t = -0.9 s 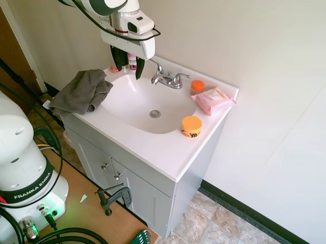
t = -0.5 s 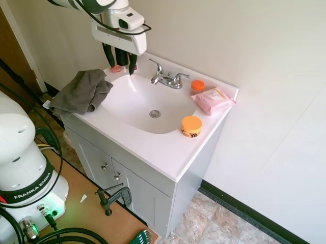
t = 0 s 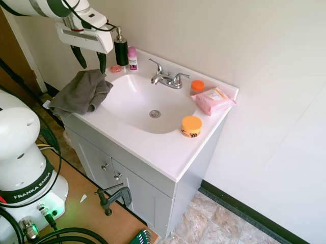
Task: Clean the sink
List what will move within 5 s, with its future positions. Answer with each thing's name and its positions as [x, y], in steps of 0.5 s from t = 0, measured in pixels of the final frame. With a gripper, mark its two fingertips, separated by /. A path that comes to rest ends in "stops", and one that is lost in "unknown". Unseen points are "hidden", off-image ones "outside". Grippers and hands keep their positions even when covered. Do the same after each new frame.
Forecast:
gray towel: [81, 94] [81, 94] [81, 94] [83, 94] [90, 95] [99, 95] [108, 97] [125, 110] [142, 120] [153, 123] [156, 123]
gripper: [101, 71]/[85, 66] [88, 80]/[72, 76] [94, 89]/[80, 84] [95, 90]/[81, 85] [98, 88]/[90, 85] [109, 87]/[106, 85] [118, 93]/[117, 91] [128, 112]/[126, 111] [148, 121]/[146, 120] [159, 122]/[157, 121] [163, 121]/[160, 120]

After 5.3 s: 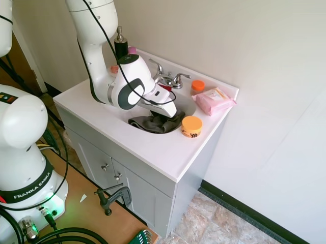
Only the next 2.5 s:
gray towel: [158, 122] [147, 118] [134, 110] [118, 104] [99, 99] [81, 95]
gripper: [164, 120]/[162, 119] [151, 115]/[149, 114] [137, 107]/[136, 106] [128, 99]/[126, 97] [109, 88]/[107, 86] [87, 83]/[85, 81]

